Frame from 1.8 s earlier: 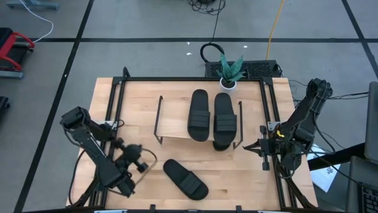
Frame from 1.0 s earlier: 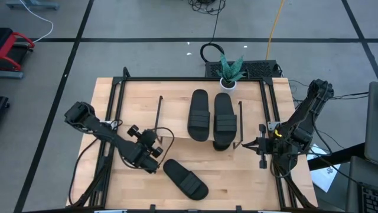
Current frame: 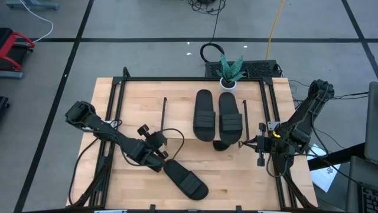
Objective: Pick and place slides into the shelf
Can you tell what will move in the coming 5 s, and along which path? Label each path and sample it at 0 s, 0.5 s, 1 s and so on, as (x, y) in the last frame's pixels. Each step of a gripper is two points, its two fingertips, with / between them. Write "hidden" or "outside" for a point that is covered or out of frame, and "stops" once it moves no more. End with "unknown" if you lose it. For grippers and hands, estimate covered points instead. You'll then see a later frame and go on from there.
robot's left gripper: (162, 135)/(162, 135) (156, 134)/(156, 134) (155, 151)/(155, 151) (169, 169)/(169, 169) (168, 173)/(168, 173) (171, 170)/(171, 170) (180, 175)/(180, 175) (189, 174)/(189, 174) (190, 173)/(190, 173) (178, 174)/(178, 174) (182, 179)/(182, 179)
robot's right gripper: (242, 143)/(242, 143) (240, 144)/(240, 144) (235, 165)/(235, 165) (225, 176)/(225, 176) (213, 186)/(213, 186) (203, 191)/(201, 184) (200, 190)/(198, 181) (199, 187)/(196, 178) (198, 184)/(196, 175) (197, 182)/(195, 172) (195, 176)/(193, 167)

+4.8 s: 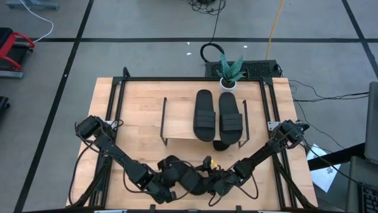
black slide sandal: (185, 176) (188, 171) (190, 167) (194, 163) (197, 161) (195, 158) (194, 160) (194, 161) (195, 160) (197, 158) (199, 156)
robot's left gripper: (180, 179)/(180, 179) (185, 179)/(185, 179) (182, 179)/(182, 179) (171, 176)/(171, 176) (170, 175)/(170, 175) (170, 176)/(170, 176) (170, 177)/(170, 178) (179, 185)/(179, 185) (190, 183)/(190, 183) (186, 173)/(186, 173) (189, 162)/(189, 162)
robot's right gripper: (195, 177)/(193, 168) (193, 176)/(191, 167) (195, 166)/(195, 165) (202, 162)/(202, 162) (207, 157)/(207, 157) (205, 160)/(205, 158) (203, 172)/(203, 164) (213, 170)/(213, 164) (215, 168)/(215, 168) (210, 177)/(210, 177) (210, 175)/(210, 175)

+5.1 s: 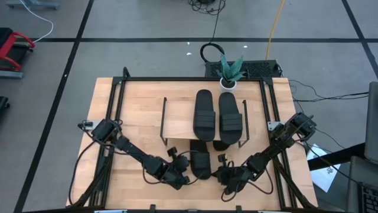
black slide sandal: (200, 156) (200, 155) (201, 155) (201, 155) (201, 155) (201, 153) (200, 144) stops
robot's left gripper: (190, 160)/(190, 160) (188, 164)/(188, 164) (194, 170)/(194, 170) (194, 168)/(193, 171) (198, 157)/(196, 166) (199, 153)/(198, 160) (197, 147)/(197, 147) (198, 145)/(198, 147) (198, 148)/(199, 156) (197, 171)/(196, 177) (197, 169)/(196, 169)
robot's right gripper: (211, 174)/(211, 174) (211, 174)/(211, 174) (236, 174)/(236, 174) (247, 159)/(247, 159) stops

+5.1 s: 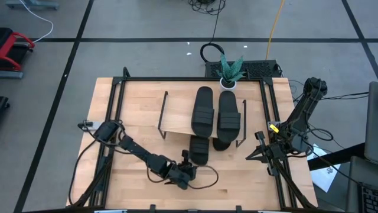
black slide sandal: (200, 143) (200, 135) stops
robot's left gripper: (197, 166)/(197, 166) (198, 157)/(198, 157) (186, 164)/(186, 164) (158, 143)/(158, 143) (153, 124)/(153, 124) (154, 122)/(154, 122) (158, 125)/(158, 125) (165, 131)/(165, 131) (166, 133)/(166, 133) (156, 131)/(156, 131) (153, 128)/(153, 128)
robot's right gripper: (247, 159)/(247, 159) (247, 159)/(247, 159) (249, 163)/(249, 163) (252, 170)/(252, 170) (246, 164)/(246, 164) (238, 154)/(238, 154) (236, 148)/(236, 148) (236, 143)/(236, 143) (236, 144)/(236, 144) (246, 153)/(246, 153) (255, 138)/(255, 138)

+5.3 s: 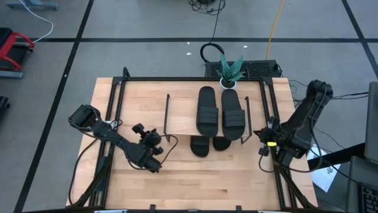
robot's left gripper: (155, 128)/(155, 128) (159, 128)/(159, 128) (167, 129)/(167, 129) (169, 132)/(169, 132) (166, 134)/(166, 134) (159, 137)/(159, 137) (164, 162)/(164, 162) (184, 160)/(184, 160) (163, 137)/(163, 137) (162, 119)/(162, 119) (161, 124)/(161, 124)
robot's right gripper: (254, 131)/(254, 131) (249, 133)/(249, 133) (248, 133)/(248, 133) (248, 137)/(248, 137) (248, 137)/(248, 137) (253, 142)/(253, 142) (260, 162)/(260, 162) (255, 169)/(255, 169) (267, 124)/(267, 124) (272, 91)/(272, 91) (274, 119)/(274, 119)

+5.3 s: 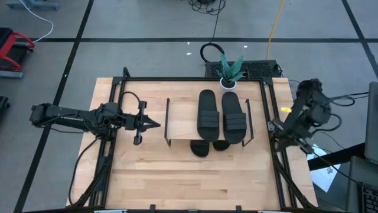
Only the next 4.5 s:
robot's left gripper: (161, 125)/(161, 125) (155, 143)/(155, 143) (161, 149)/(161, 149) (163, 136)/(163, 136) (160, 125)/(160, 125) (159, 123)/(159, 123) (159, 121)/(159, 121) stops
robot's right gripper: (277, 150)/(277, 150) (269, 168)/(269, 168) (257, 166)/(257, 166) (261, 164)/(261, 164) (253, 137)/(253, 137) (252, 138)/(252, 138) (254, 150)/(254, 150) (258, 161)/(258, 161) (261, 165)/(261, 165) (257, 149)/(257, 149)

